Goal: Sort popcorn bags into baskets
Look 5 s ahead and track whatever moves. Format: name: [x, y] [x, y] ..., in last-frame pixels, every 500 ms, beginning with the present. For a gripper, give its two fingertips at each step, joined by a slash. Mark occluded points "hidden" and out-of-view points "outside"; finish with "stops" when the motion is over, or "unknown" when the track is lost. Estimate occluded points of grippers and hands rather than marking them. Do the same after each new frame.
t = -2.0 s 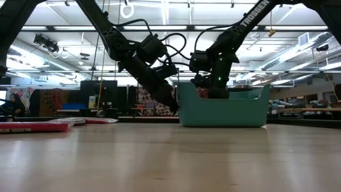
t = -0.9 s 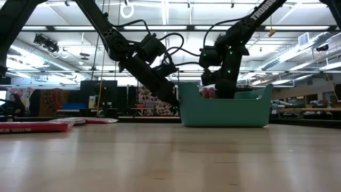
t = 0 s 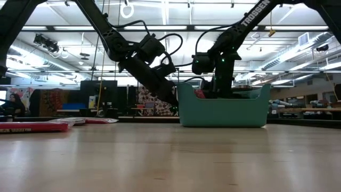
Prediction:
red popcorn bag: [214, 104] [215, 103] [219, 96] [217, 97] [215, 100] [213, 103] [215, 104] [216, 104] [217, 103] [217, 99] [216, 92]
robot's right gripper: [217, 126]/[224, 126] [219, 106]/[219, 106] [212, 91]/[212, 91] [202, 55]/[202, 55] [207, 107]/[207, 107] [205, 109]/[209, 111] [225, 110]/[224, 110] [211, 117]/[210, 117] [220, 107]/[225, 108] [219, 126]/[235, 126] [228, 124]/[228, 124]

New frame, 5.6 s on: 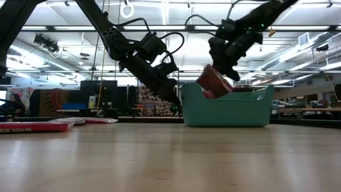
teal plastic basket: [226, 108] [226, 108] [225, 108] [224, 108] [223, 108] [222, 107] stops
red popcorn bag: [214, 84] [217, 98] [217, 102] [215, 103] [213, 105] [213, 105] [213, 104] [211, 106] [211, 106] [218, 103] [213, 82]
robot's left gripper: [179, 104]/[180, 104] [179, 104]/[180, 104] [177, 104]/[178, 104] [156, 98]/[156, 98] [127, 93]/[129, 94] [164, 105]/[166, 106] [175, 108]/[176, 109] [174, 107]/[175, 108] [174, 106]/[175, 107] [170, 96]/[172, 97] [167, 98]/[168, 98]
robot's right gripper: [207, 78]/[207, 79] [208, 92]/[208, 92] [208, 98]/[209, 103] [207, 78]/[208, 85] [228, 80]/[229, 82] [243, 113]/[248, 113] [240, 122]/[244, 120] [221, 98]/[228, 100] [226, 127]/[232, 127] [223, 101]/[223, 101] [209, 76]/[209, 76]

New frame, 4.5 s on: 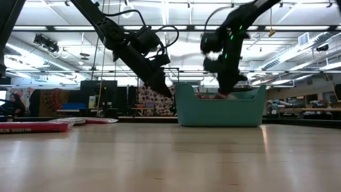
teal plastic basket: [220, 108] [220, 108] [224, 108] [228, 108] [232, 108] [231, 108] [230, 108] [229, 108] stops
red popcorn bag: [218, 103] [213, 82] [219, 90] [225, 99] [231, 107] [229, 108] [228, 108] [226, 109] [226, 109] hidden hidden
robot's left gripper: [170, 96]/[172, 97] [167, 98]/[168, 98] [167, 97]/[169, 97] [165, 97]/[168, 98] [162, 95]/[164, 95] [151, 93]/[152, 93] [148, 95]/[149, 95] [145, 96]/[146, 97] [147, 95]/[148, 95] stops
robot's right gripper: [223, 101]/[223, 101] [209, 76]/[209, 76] [215, 90]/[215, 90] [238, 112]/[238, 112] [239, 109]/[243, 109] [217, 98]/[231, 99] [221, 111]/[238, 106] [210, 92]/[228, 92] [220, 114]/[237, 112] [228, 127]/[239, 123] [228, 118]/[230, 117]

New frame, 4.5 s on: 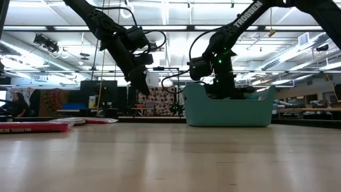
teal plastic basket: [229, 108] [227, 108] [226, 108] [226, 108] [231, 108] [243, 108] [245, 108] [236, 108] [226, 108] [226, 108] [231, 108]
red popcorn bag: hidden hidden hidden [235, 100] [239, 98] [250, 97] [255, 97] [248, 95] [241, 94] [248, 95] hidden
robot's left gripper: [148, 95]/[149, 95] [147, 95]/[149, 95] [145, 97]/[146, 97] [144, 96]/[146, 96] [142, 96]/[144, 96] [148, 93]/[150, 93] [153, 91]/[155, 90] [153, 91]/[154, 91] [148, 96]/[149, 95] [145, 97]/[147, 96] [145, 97]/[146, 97]
robot's right gripper: [228, 127]/[239, 123] [228, 118]/[230, 117] [210, 89]/[211, 90] [230, 91]/[231, 91] [230, 107]/[231, 107] [237, 92]/[238, 93] [245, 98]/[246, 99] [214, 90]/[215, 91] [216, 82]/[217, 83] [239, 96]/[241, 97] [233, 77]/[239, 81]

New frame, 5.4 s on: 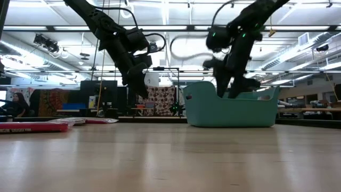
teal plastic basket: [231, 108] [228, 108] [228, 108] [231, 108] [232, 108] [229, 108] [221, 108] [215, 107] stops
red popcorn bag: [58, 123] [58, 123] [58, 123] [58, 123] [58, 123] [58, 123] [58, 123] [58, 123] [58, 123] [58, 123] [85, 122]
robot's left gripper: [146, 97]/[147, 96] [146, 97]/[148, 96] [149, 95]/[150, 94] [149, 95]/[150, 94] [149, 95]/[150, 94] [147, 96]/[148, 96] [147, 95]/[148, 94] [117, 81]/[118, 80] [70, 94]/[75, 95] [54, 113]/[60, 114] [68, 124]/[74, 123]
robot's right gripper: [219, 99]/[228, 103] [217, 125]/[226, 127] [222, 127]/[222, 127] [239, 101]/[239, 101] [218, 115]/[228, 116] [216, 116]/[224, 117] [190, 95]/[193, 97] [201, 67]/[203, 69] [218, 43]/[219, 45] [226, 33]/[227, 35] [233, 33]/[234, 36]

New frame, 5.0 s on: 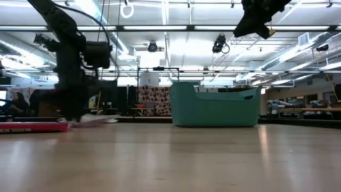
red popcorn bag: [85, 122] [119, 125] [119, 125] [123, 126] [157, 127] [168, 127] [179, 127] [192, 126] [193, 117] [188, 96] [223, 42]
robot's left gripper: [68, 124]/[74, 123] [116, 97]/[117, 95] [129, 113]/[130, 115] [77, 126]/[79, 126] [108, 111]/[111, 106] [118, 119]/[122, 118] [161, 116]/[164, 115] [162, 126]/[164, 126] [166, 132]/[168, 132] [160, 104]/[162, 103] [155, 76]/[158, 74]
robot's right gripper: [233, 33]/[234, 36] [222, 5]/[223, 10] [207, 4]/[209, 10] outside [212, 47]/[219, 58] [187, 83]/[205, 95] [251, 113]/[276, 119] [227, 117]/[245, 134] [191, 107]/[203, 123] [193, 86]/[195, 89] [231, 46]/[232, 46]

